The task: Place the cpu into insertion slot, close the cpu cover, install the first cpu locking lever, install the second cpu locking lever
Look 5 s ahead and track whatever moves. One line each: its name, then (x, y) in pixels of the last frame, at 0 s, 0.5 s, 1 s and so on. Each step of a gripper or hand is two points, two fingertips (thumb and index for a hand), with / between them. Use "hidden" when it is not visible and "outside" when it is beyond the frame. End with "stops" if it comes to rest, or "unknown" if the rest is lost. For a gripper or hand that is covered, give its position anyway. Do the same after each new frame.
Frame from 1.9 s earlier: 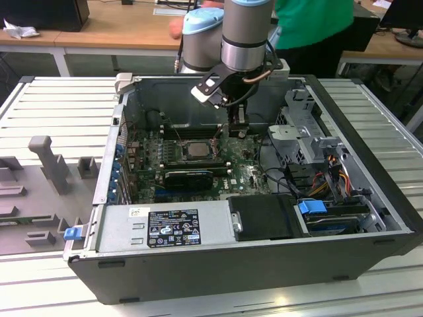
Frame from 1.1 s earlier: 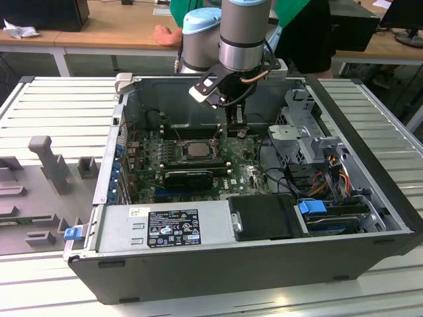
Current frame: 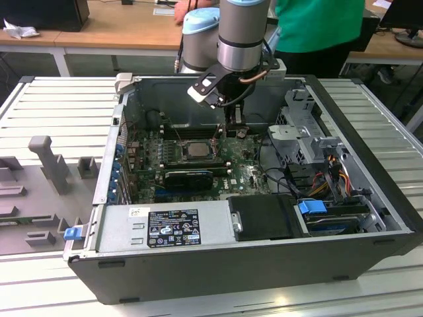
human hand on the left: (180, 16)/(176, 23) (177, 14)/(173, 20) (173, 12)/(169, 17) (170, 10)/(165, 15) (167, 8)/(161, 12) outside outside outside outside outside outside

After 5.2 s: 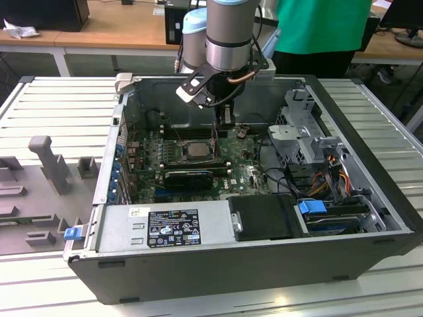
metal CPU socket cover: (213, 139) (209, 141) (206, 143) (202, 146) (199, 148) stops
gripper: (221, 137)/(221, 137) (220, 137)/(220, 137) (219, 137)/(219, 137) (218, 137)/(218, 137) (217, 137)/(217, 137) (217, 137)/(217, 137) (216, 137)/(216, 137) (213, 137)/(213, 137) (205, 138)/(205, 137) (205, 141)/(205, 140) (203, 142)/(203, 142)

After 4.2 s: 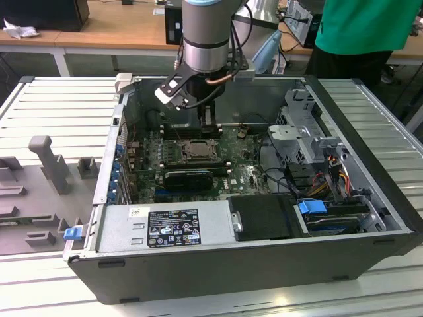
gripper: (205, 138)/(205, 138) (205, 142)/(205, 141) (200, 142)/(200, 142) (198, 142)/(198, 142) (198, 142)/(198, 142) (198, 140)/(198, 140) stops

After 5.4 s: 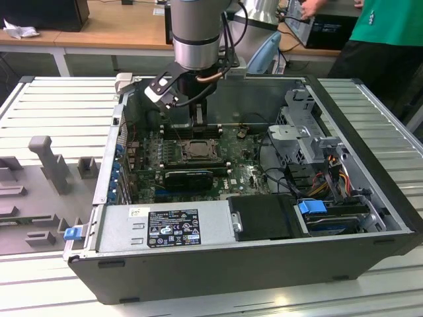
human hand on the left: (311, 14)/(302, 18) (320, 15)/(312, 19) (329, 15)/(321, 19) (338, 16)/(330, 19) (327, 21)/(318, 23) (315, 26)/(307, 26) (307, 31)/(301, 32) (315, 35)/(316, 47) (305, 43)/(307, 52) (292, 53)/(295, 62) outside
gripper: (198, 138)/(198, 137) (198, 137)/(198, 136) (198, 136)/(198, 135) (198, 134)/(198, 134) (198, 132)/(198, 132) (199, 127)/(199, 127) stops

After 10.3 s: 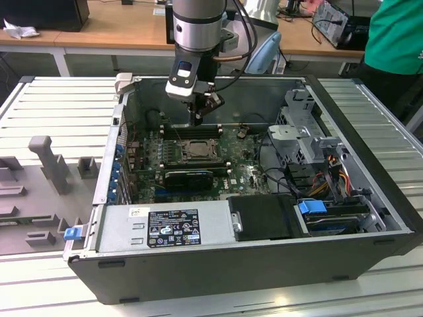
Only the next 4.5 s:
human hand on the left: outside (332, 32)/(326, 34) (331, 33)/(324, 35) (329, 36)/(322, 37) outside outside outside (344, 37)/(340, 40) stops
human hand on the right: outside (321, 36)/(321, 40) (328, 42)/(328, 48) (338, 53)/(340, 61) (338, 74)/(336, 79) (334, 69)/(335, 76) outside outside outside outside

